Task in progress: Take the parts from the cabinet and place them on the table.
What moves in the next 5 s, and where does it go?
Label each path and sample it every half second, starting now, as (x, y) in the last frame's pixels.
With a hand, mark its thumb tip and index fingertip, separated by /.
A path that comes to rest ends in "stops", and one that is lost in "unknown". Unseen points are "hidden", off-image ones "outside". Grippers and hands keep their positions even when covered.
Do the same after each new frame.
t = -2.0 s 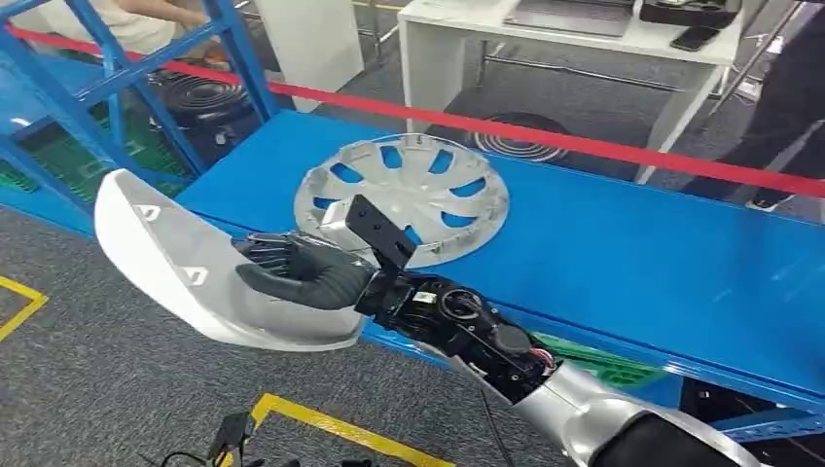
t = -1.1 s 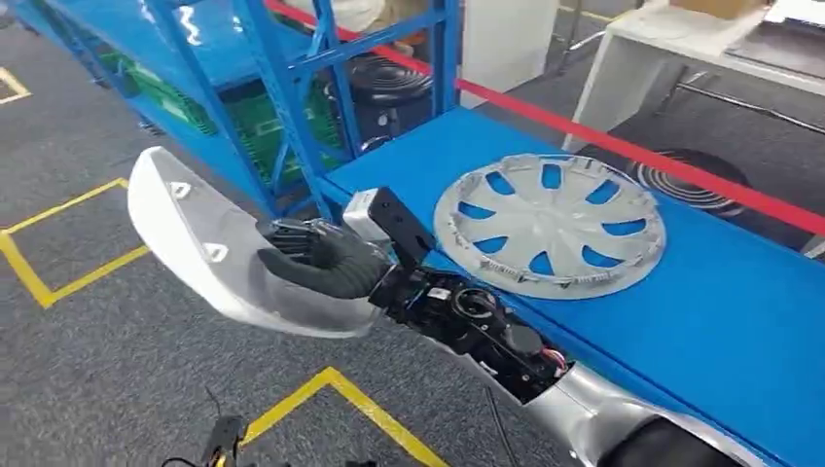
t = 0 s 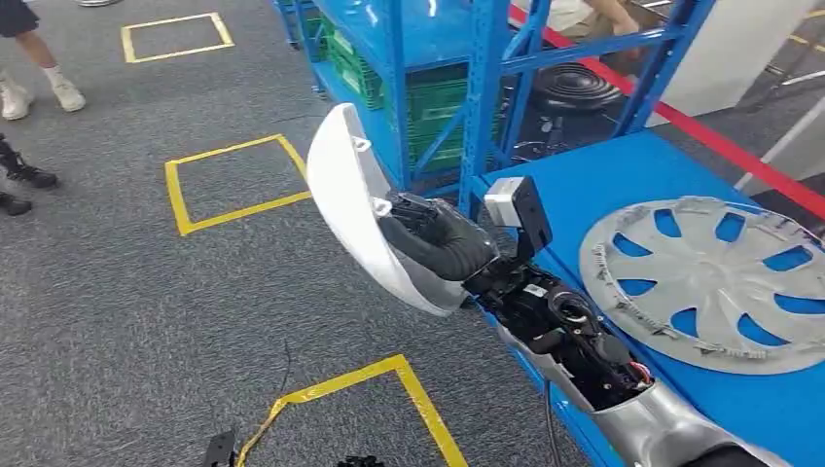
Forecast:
white plastic mirror cover: (374, 218) (391, 214) (399, 212) (387, 209) (397, 210) (396, 216) (395, 216) (377, 216) (349, 219) (325, 230) (334, 233)
right robot hand: (379, 221)/(388, 197) (400, 215)/(407, 194) (412, 218)/(417, 193) (407, 221)/(406, 190) (418, 221)/(416, 192) (415, 225)/(412, 196) (415, 225)/(411, 197) (399, 227)/(394, 196) (383, 241)/(369, 200) (355, 250)/(338, 210) (357, 254)/(346, 214)

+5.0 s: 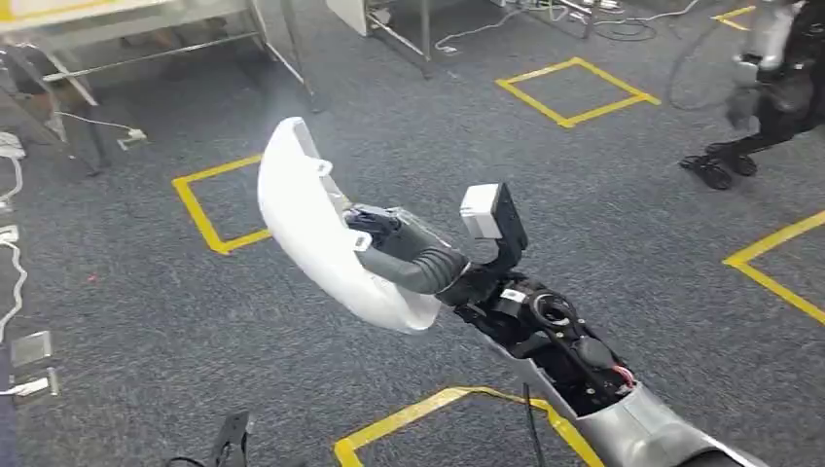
white plastic mirror cover: (334, 233) (312, 239) (327, 243) (305, 246) (310, 250) (312, 254) (307, 256) (296, 257) (297, 258) (292, 258) (316, 252)
right robot hand: (357, 254)/(346, 214) (334, 257)/(325, 218) (349, 262)/(339, 223) (325, 259)/(318, 224) (325, 260)/(321, 229) (325, 261)/(323, 232) (321, 262)/(319, 234) (311, 262)/(309, 235) (309, 262)/(310, 235) (305, 260)/(308, 234) (329, 255)/(333, 229)

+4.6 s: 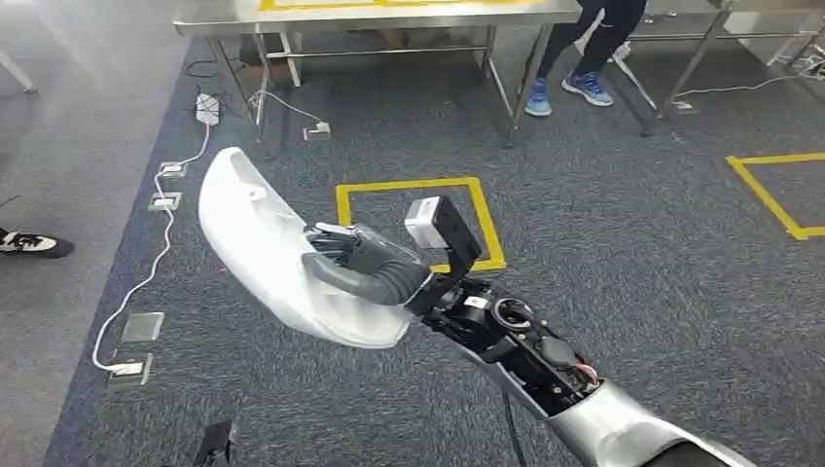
white plastic mirror cover: (290, 258) (323, 251) (355, 244) (386, 238) (407, 232) (428, 227) (435, 230) (449, 250) (458, 257) stops
right robot hand: (304, 259)/(307, 233) (336, 254)/(339, 228) (367, 248)/(371, 222) (396, 244)/(401, 216) (418, 243)/(421, 213) (439, 243)/(441, 210) (443, 241)/(449, 211) (455, 255)/(461, 230) (467, 265)/(468, 236) stops

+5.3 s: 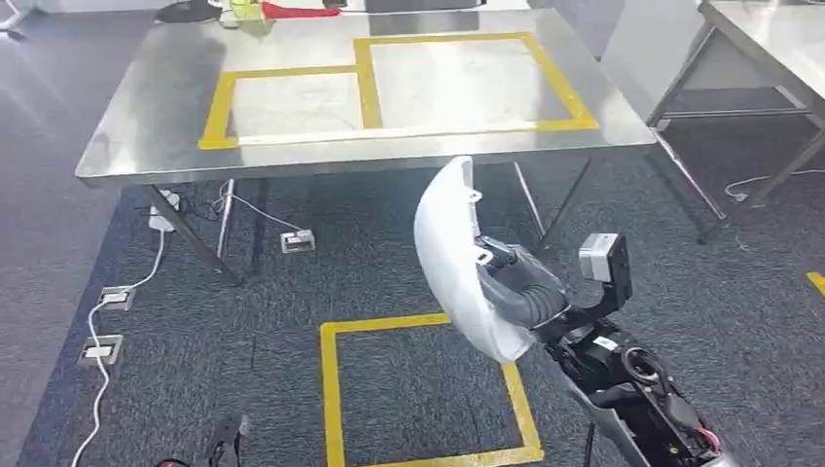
white plastic mirror cover: (467, 264) (450, 271) (439, 276) (427, 281) (427, 285) (420, 284) (417, 284) stops
right robot hand: (478, 270)/(477, 244) (462, 273)/(460, 245) (450, 280)/(447, 251) (437, 286)/(434, 255) (436, 290)/(436, 261) (428, 290)/(428, 259) (425, 289)/(424, 260) (422, 288)/(421, 262) (429, 293)/(428, 262) (421, 289)/(420, 262) (419, 289)/(419, 262)

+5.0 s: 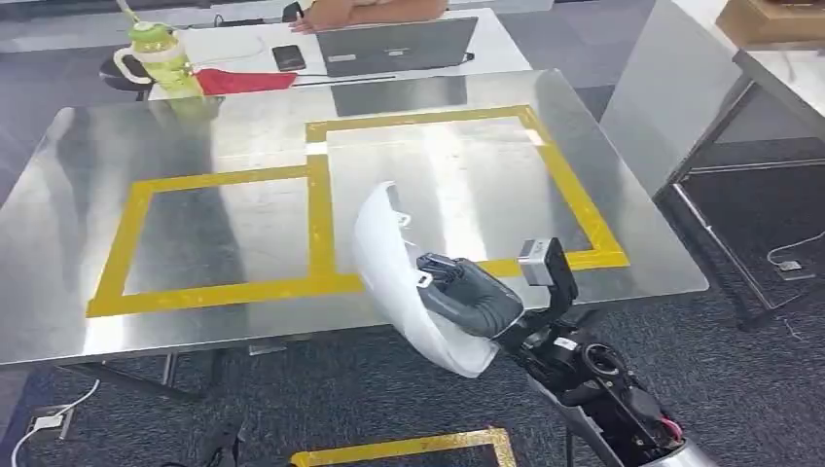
white plastic mirror cover: (414, 286) (411, 286) (407, 286) (407, 287) (397, 287) (394, 289) (389, 290) (382, 290) (387, 289) (376, 290) (385, 292)
right robot hand: (419, 289)/(419, 262) (415, 286)/(419, 262) (413, 281)/(419, 260) (412, 280)/(419, 259) (403, 282)/(409, 260) (399, 283)/(405, 261) (393, 284)/(400, 262) (386, 284)/(393, 262) (390, 283)/(396, 261) (382, 283)/(387, 262) (390, 286)/(395, 263)

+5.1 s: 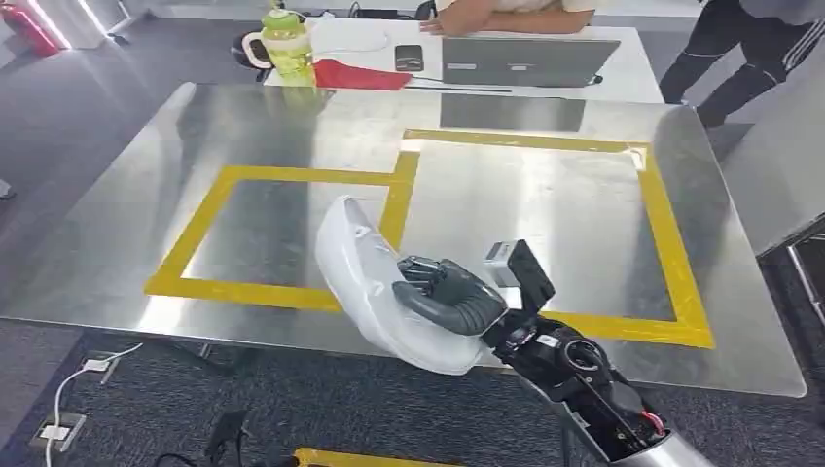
white plastic mirror cover: (388, 293) (371, 295) (367, 297) (363, 299) (365, 300) (367, 300) (362, 301) (345, 304) (331, 301) (301, 299) (261, 290)
right robot hand: (393, 286)/(398, 263) (378, 289)/(382, 266) (373, 292)/(376, 268) (369, 294)/(371, 270) (371, 294)/(373, 270) (373, 294)/(375, 270) (369, 294)/(371, 269) (356, 292)/(357, 268) (345, 284)/(346, 259) (318, 280)/(316, 253) (289, 265)/(285, 241)

